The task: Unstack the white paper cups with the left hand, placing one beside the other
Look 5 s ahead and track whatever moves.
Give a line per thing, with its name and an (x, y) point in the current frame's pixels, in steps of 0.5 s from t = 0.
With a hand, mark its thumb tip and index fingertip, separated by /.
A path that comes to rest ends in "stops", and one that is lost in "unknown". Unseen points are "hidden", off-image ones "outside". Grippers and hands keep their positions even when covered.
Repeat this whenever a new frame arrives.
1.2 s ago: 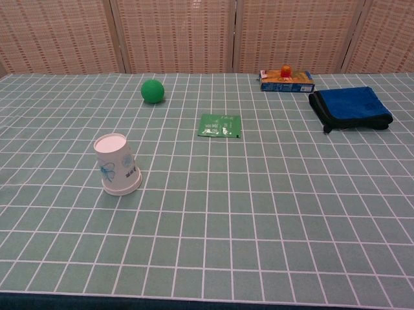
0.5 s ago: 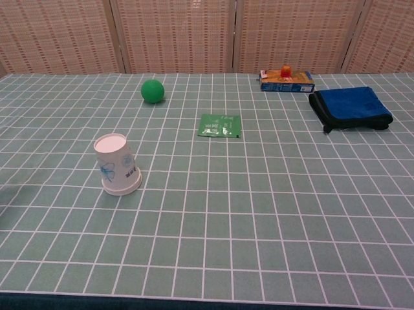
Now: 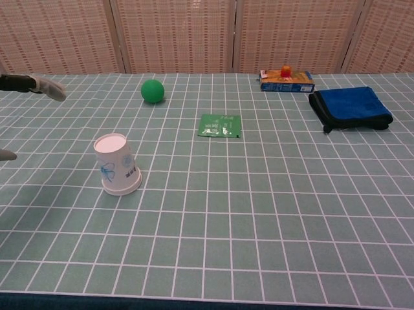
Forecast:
white paper cup with blue flowers: (117, 163) (117, 163) (117, 163) (117, 163) (117, 163) (117, 163) (118, 163) (120, 159) (116, 144) (108, 121) (81, 107)
left robot hand: (15, 156)/(63, 99) (89, 163)/(129, 121) (103, 160)/(138, 126) (97, 157)/(130, 127) (91, 158)/(122, 131) (94, 158)/(120, 135) (98, 156)/(121, 135) (100, 153)/(122, 131) (96, 137)/(119, 114) (87, 113)/(111, 89) (58, 99)/(82, 73)

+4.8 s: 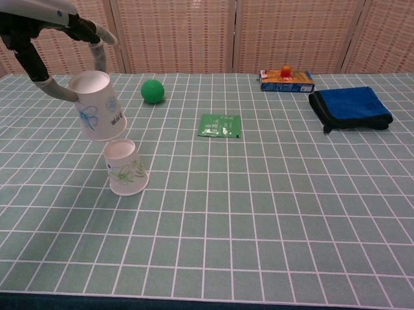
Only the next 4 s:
white paper cup with blue flowers: (98, 106) (62, 114) (59, 142) (61, 155) (64, 165) (67, 169) stops
left robot hand: (76, 98)/(101, 72) (39, 106)/(63, 81) (36, 136)/(58, 112) (38, 150)/(58, 126) (42, 160)/(64, 136) (36, 156)/(65, 120) (17, 144)/(54, 92) outside outside

